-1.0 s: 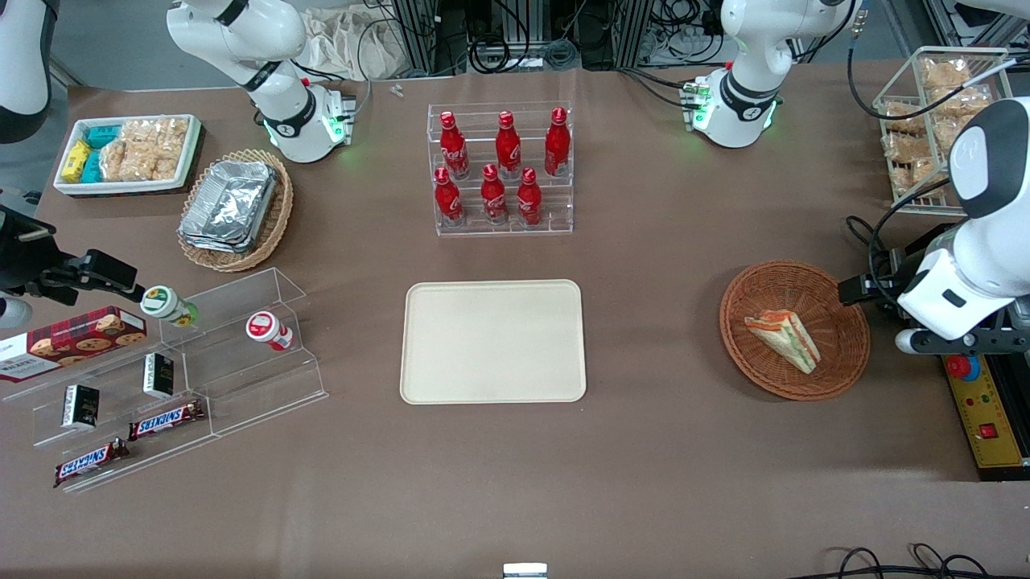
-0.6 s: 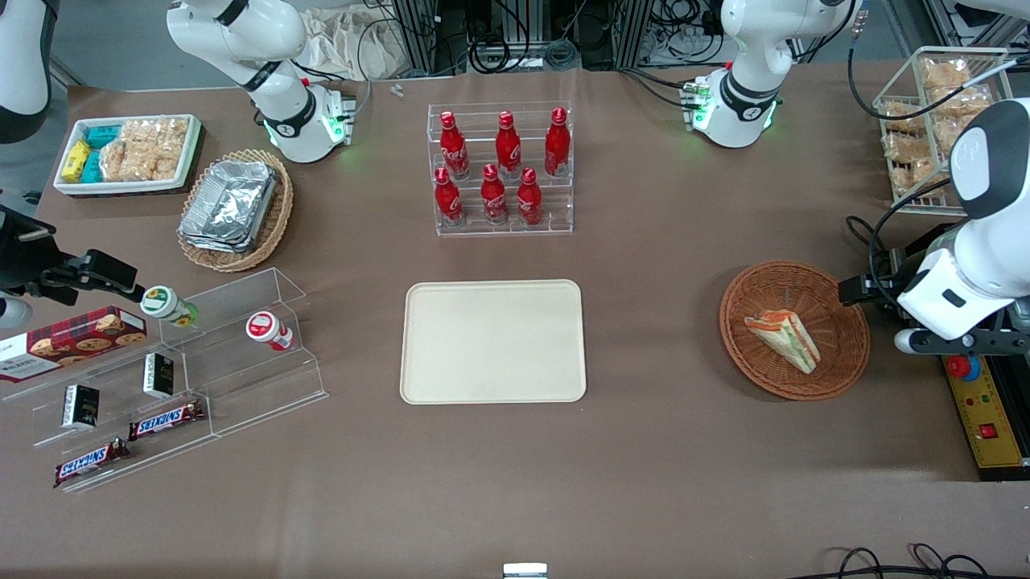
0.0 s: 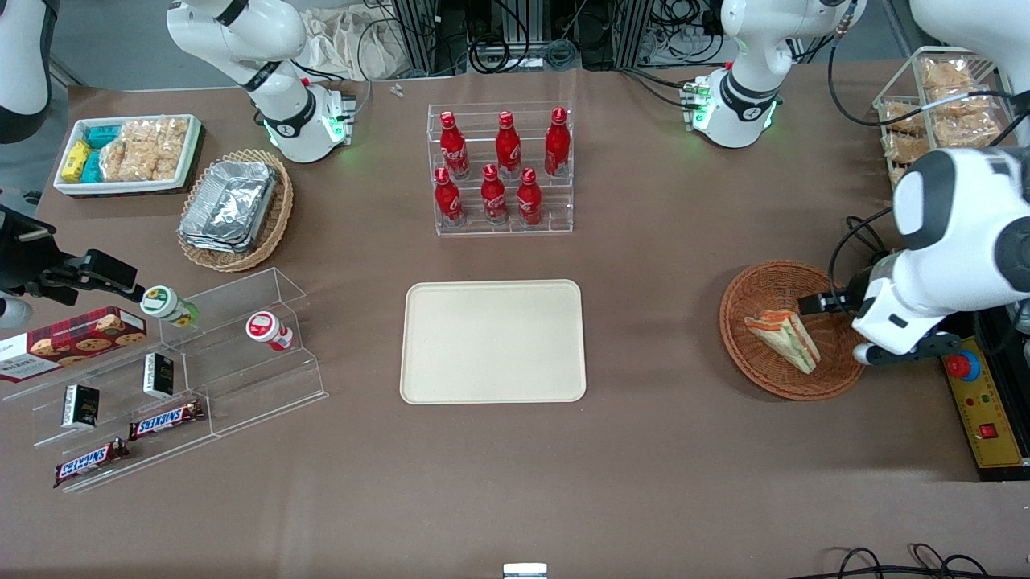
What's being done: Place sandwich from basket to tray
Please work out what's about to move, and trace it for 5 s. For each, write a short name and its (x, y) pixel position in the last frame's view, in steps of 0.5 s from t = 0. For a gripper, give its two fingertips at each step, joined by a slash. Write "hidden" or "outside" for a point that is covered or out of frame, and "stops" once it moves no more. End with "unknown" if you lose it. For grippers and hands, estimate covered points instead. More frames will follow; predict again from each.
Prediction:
wrapped triangular sandwich: (785, 338) (785, 338) (785, 338) (791, 326) (806, 306) (702, 292) (614, 321) (569, 339) (560, 340) stops
gripper: (805, 311)/(856, 301) (782, 339)/(820, 317) (771, 346)/(803, 324) (782, 334)/(792, 327) (810, 308)/(817, 303) (708, 288)/(716, 287) (593, 306)/(601, 308) (561, 327)/(568, 329) (546, 326)/(568, 329) (564, 330)/(611, 329) (691, 298)/(746, 303)

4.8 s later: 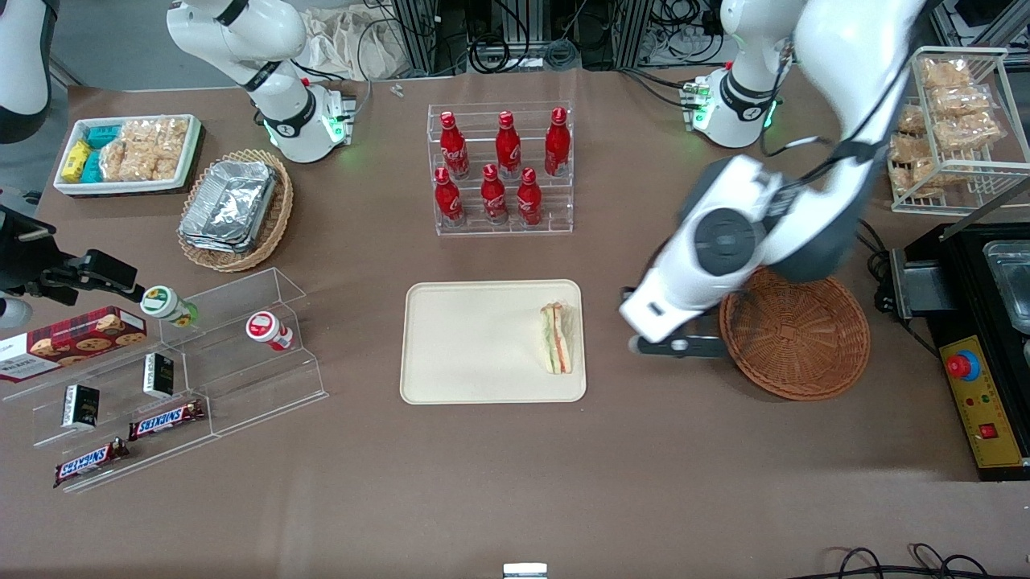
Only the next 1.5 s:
gripper: (634, 312)/(686, 314) (762, 279)/(822, 282) (811, 279)/(873, 276) (830, 280)/(893, 275)

